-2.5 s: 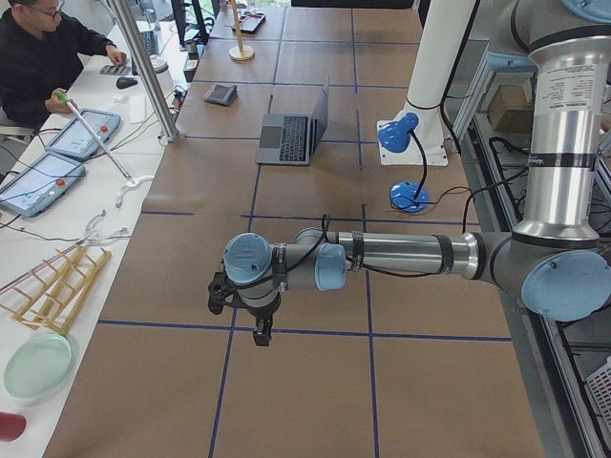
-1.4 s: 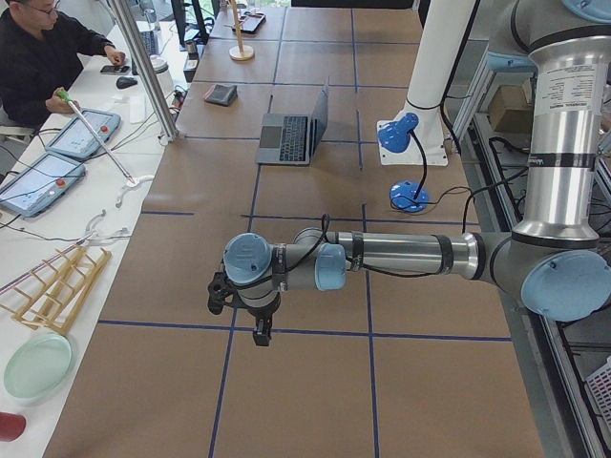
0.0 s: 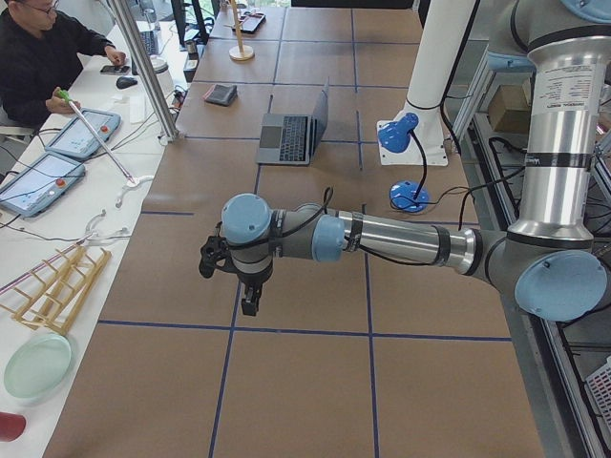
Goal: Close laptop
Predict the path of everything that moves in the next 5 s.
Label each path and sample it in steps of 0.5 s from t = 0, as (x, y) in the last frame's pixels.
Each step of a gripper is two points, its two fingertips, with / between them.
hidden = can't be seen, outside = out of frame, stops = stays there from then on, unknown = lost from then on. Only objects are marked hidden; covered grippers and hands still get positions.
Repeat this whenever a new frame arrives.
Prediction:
robot's left gripper: (254, 307)/(262, 273) (265, 218)/(269, 189) (287, 140)/(288, 115) (306, 109)/(305, 99) (325, 102)/(325, 102) (331, 101)/(331, 101) (340, 103)/(340, 103) (340, 109)/(340, 108) (338, 113)/(338, 113) (337, 118)/(337, 117) (337, 119)/(337, 119)
robot's right gripper: (311, 0)/outside outside outside (308, 3)/outside (311, 31)/(312, 30) (328, 55)/(328, 55) (344, 81)/(344, 81) (349, 96)/(349, 96) (342, 97)/(342, 97) (336, 97)/(336, 97) (321, 94)/(321, 94)

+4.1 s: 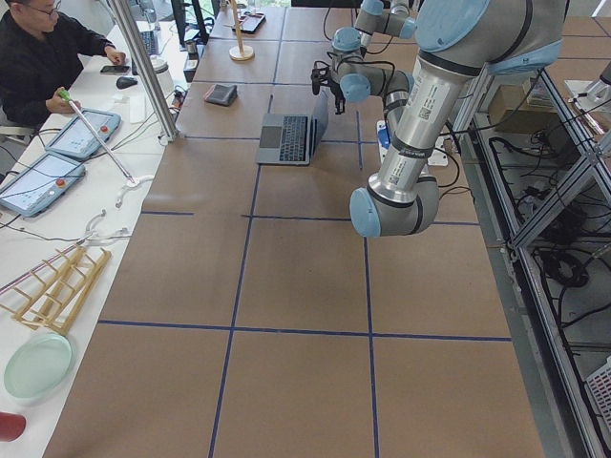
robot's left gripper: (338, 114)/(338, 114) (337, 118)/(337, 118) (337, 119)/(337, 119) (328, 117)/(328, 117) (309, 120)/(309, 120) (296, 125)/(296, 125) (292, 126)/(292, 126) (285, 131)/(285, 131) (281, 135)/(281, 135) (276, 144)/(276, 143) (273, 151)/(273, 150)
robot's right gripper: (342, 97)/(342, 97) (334, 97)/(334, 97) (319, 92)/(319, 92) (311, 89)/(311, 89) (307, 88)/(307, 88) (303, 91)/(303, 91) (296, 96)/(296, 96) (288, 104)/(288, 104) (278, 111)/(278, 111) (275, 110)/(275, 110) (272, 105)/(272, 105)

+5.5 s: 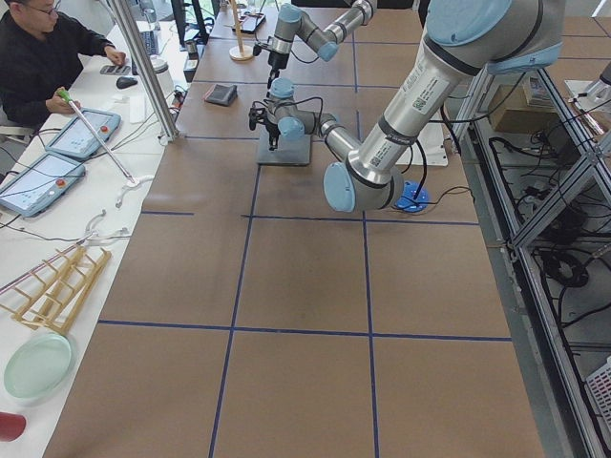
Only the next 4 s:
robot's left gripper: (271, 149)/(272, 148) (263, 150)/(263, 136) (254, 161)/(256, 142) (247, 204)/(255, 182) (249, 270)/(257, 242) (256, 321)/(261, 287) (266, 339)/(270, 303) stops
robot's right gripper: (270, 100)/(271, 99) (270, 84)/(273, 79) (284, 59)/(283, 49) (298, 27)/(295, 17) (306, 10)/(302, 3) (308, 11)/(305, 4) (309, 10)/(308, 3) stops

